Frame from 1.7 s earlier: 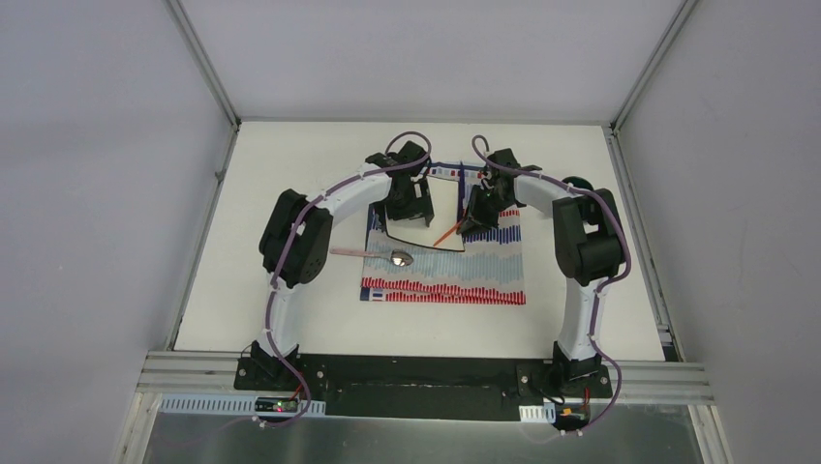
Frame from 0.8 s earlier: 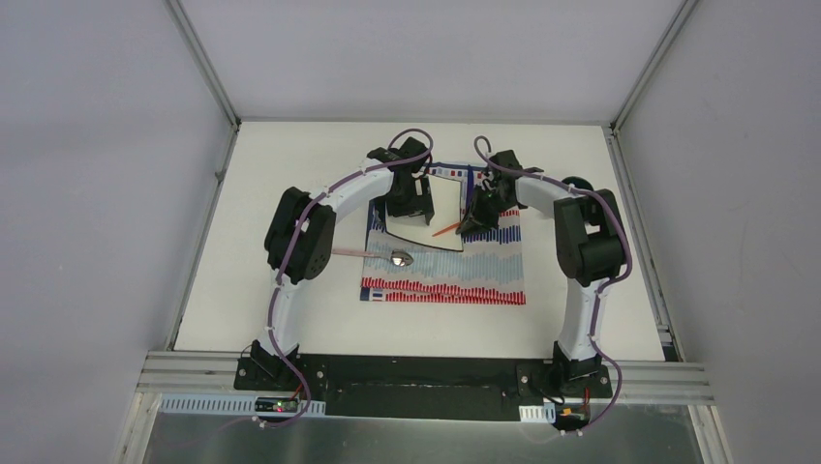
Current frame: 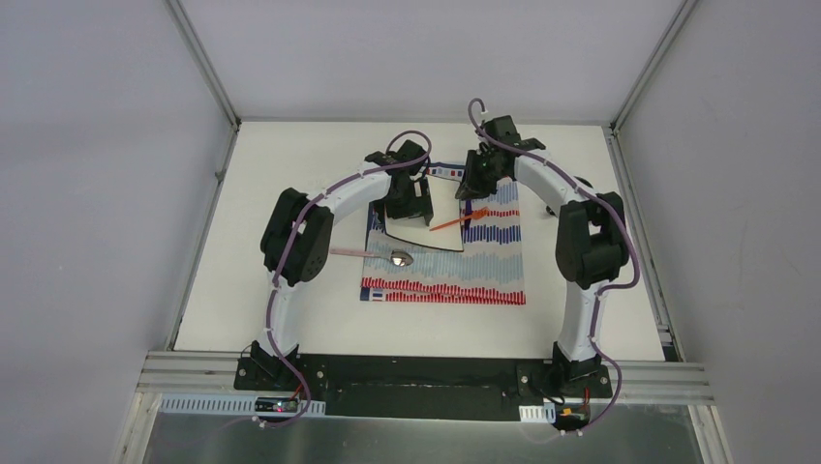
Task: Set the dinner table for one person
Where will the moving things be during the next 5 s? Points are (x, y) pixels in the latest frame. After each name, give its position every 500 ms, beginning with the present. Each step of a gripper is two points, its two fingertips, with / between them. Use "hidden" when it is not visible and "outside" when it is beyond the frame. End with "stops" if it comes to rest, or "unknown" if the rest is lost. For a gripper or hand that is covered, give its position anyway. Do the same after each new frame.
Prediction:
orange fork: (462, 219) (462, 219) (462, 219) (461, 219) (460, 218) (463, 209) (469, 185) (474, 164) stops
blue knife: (468, 196) (468, 196) (468, 196) (468, 196) (468, 196) (470, 191) (474, 179) (477, 168) (477, 167) stops
robot's right gripper: (458, 196)/(462, 198) (448, 217)/(457, 220) (454, 234)/(466, 239) (451, 228)/(460, 236) (453, 229)/(459, 235) (458, 232)/(460, 234) (464, 193)/(464, 193) (466, 173)/(466, 173) (473, 170)/(473, 170) (483, 166)/(483, 166) (480, 184)/(480, 184)

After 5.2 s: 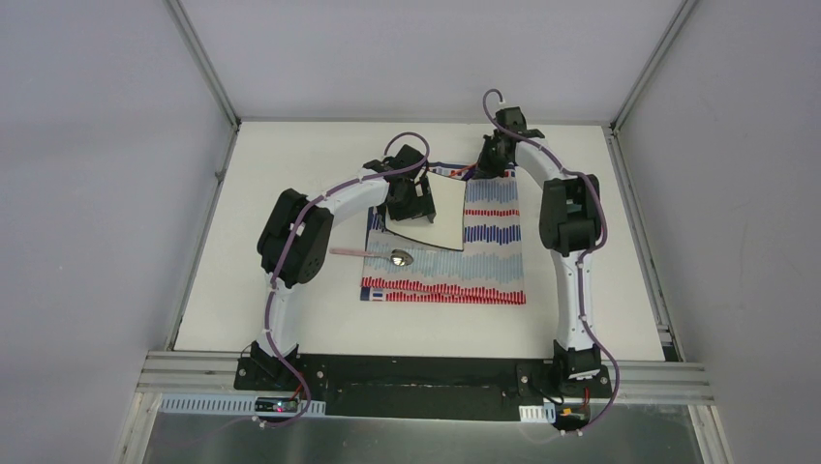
orange fork: (477, 165) (468, 159) (467, 154) (467, 154) (467, 154) (467, 154) (467, 154) (467, 154) (467, 154) (467, 154) (456, 148)
blue knife: (481, 158) (473, 151) (471, 150) (471, 150) (471, 150) (471, 150) (471, 150) (471, 150) (471, 150) (471, 150) (462, 149)
robot's right gripper: (474, 177)/(474, 177) (465, 166)/(465, 166) (460, 163)/(463, 164) (473, 147)/(483, 151) (469, 214)/(478, 219) (459, 207)/(464, 214) (458, 207)/(466, 213) (458, 215)/(467, 220) (456, 214)/(464, 219) (457, 214)/(463, 220) (448, 201)/(451, 208)

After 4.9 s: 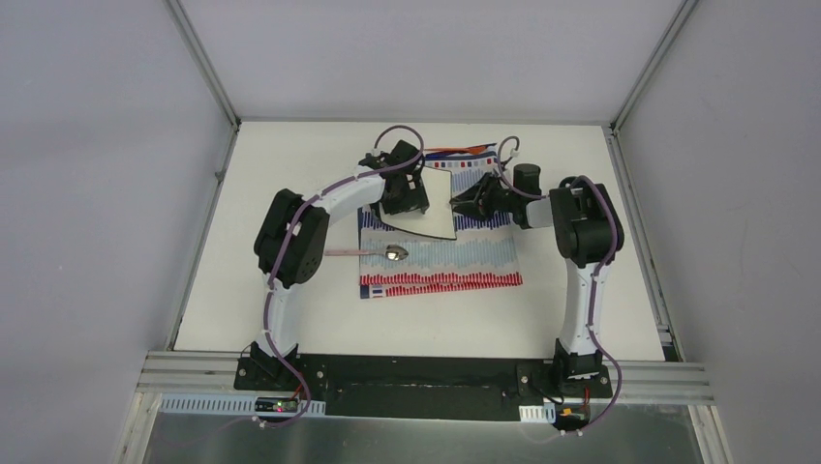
robot's left gripper: (390, 226)/(415, 226) (386, 223)/(411, 223) (388, 226)/(413, 225) (388, 227)/(413, 226) (386, 225)/(411, 224) (386, 227)/(412, 226) (387, 225)/(412, 225) (386, 226)/(412, 225) (379, 223)/(406, 223) (374, 224)/(401, 225) (372, 228)/(399, 230)
robot's right gripper: (449, 202)/(452, 209) (444, 198)/(447, 204) (441, 196)/(445, 203) (441, 196)/(445, 203) (441, 195)/(445, 202) (440, 195)/(445, 202) (415, 215)/(421, 218) (413, 218)/(419, 221) (409, 220)/(415, 223) stops

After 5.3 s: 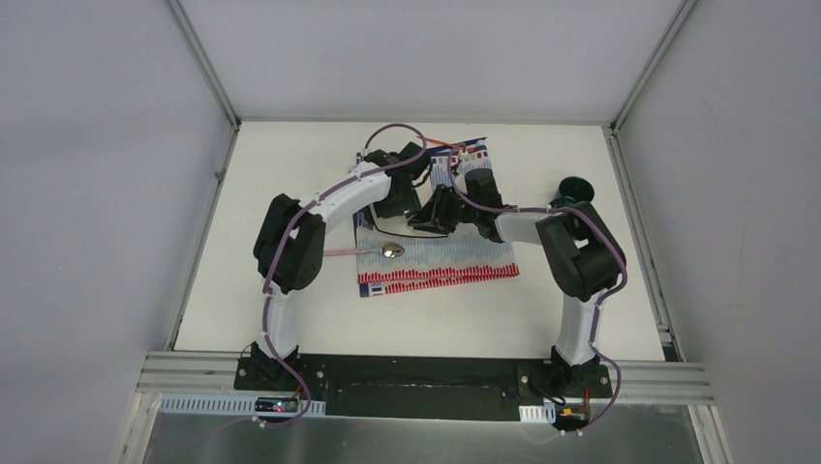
robot's left gripper: (371, 229)/(399, 230) (339, 250)/(364, 262) (349, 251)/(374, 261) (363, 215)/(392, 219) (331, 207)/(360, 201) (328, 222)/(354, 214) (339, 230)/(363, 220) (359, 218)/(362, 216) (339, 220)/(346, 215) (339, 229)/(339, 229) (348, 222)/(349, 220)
robot's right gripper: (408, 223)/(413, 226) (401, 233)/(406, 236) (408, 230)/(414, 234) (448, 201)/(457, 206) (455, 204)/(464, 210) (450, 198)/(458, 204) (444, 194)/(452, 200) (440, 192)/(448, 199) stops

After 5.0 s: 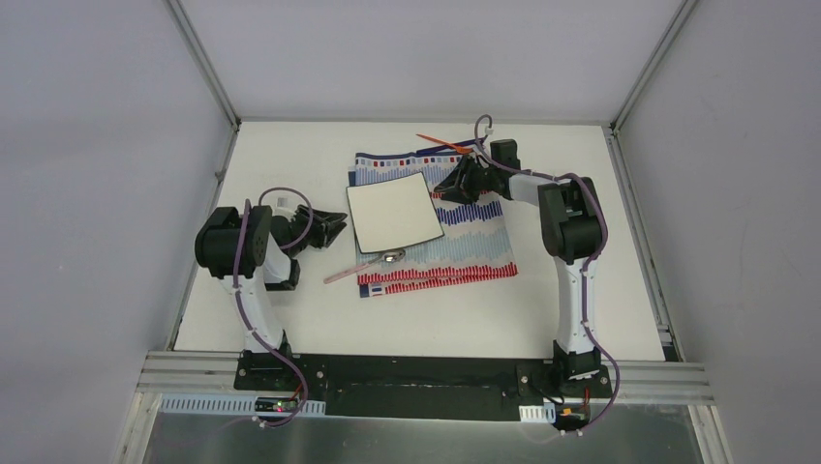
robot's right gripper: (435, 191)/(441, 198) (433, 191)/(440, 197) (430, 191)/(436, 197) (429, 191)/(436, 197) (428, 191)/(434, 197) (429, 193)/(437, 198) (431, 200)/(441, 205) (424, 199)/(427, 202) (425, 201)/(425, 201) stops

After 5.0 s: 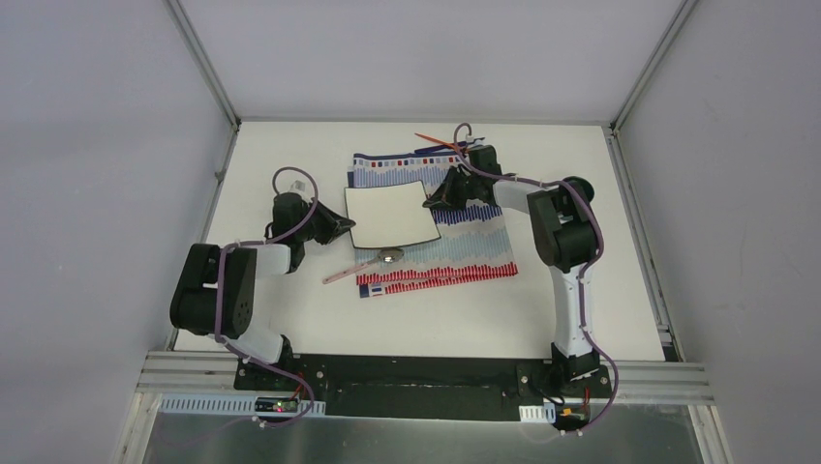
white square plate: (391, 215) (397, 215) (411, 212) (423, 209) stops
robot's left gripper: (358, 222)/(358, 222) (362, 224)/(362, 224) (379, 216)/(379, 216) (395, 214)/(395, 214) (397, 213)/(397, 213) (398, 213)/(398, 213) (399, 215)/(402, 214) (398, 214)/(410, 211) (388, 220)/(402, 218) (390, 216)/(390, 216) (391, 220)/(391, 220)
robot's right gripper: (426, 206)/(426, 206) (431, 207)/(431, 207) (448, 204)/(448, 204) (463, 200)/(463, 200) (465, 198)/(465, 198) (463, 194)/(463, 194) (462, 192)/(463, 193) (459, 192)/(464, 196) (458, 192)/(463, 196) (463, 188)/(468, 191) (470, 176)/(470, 176)

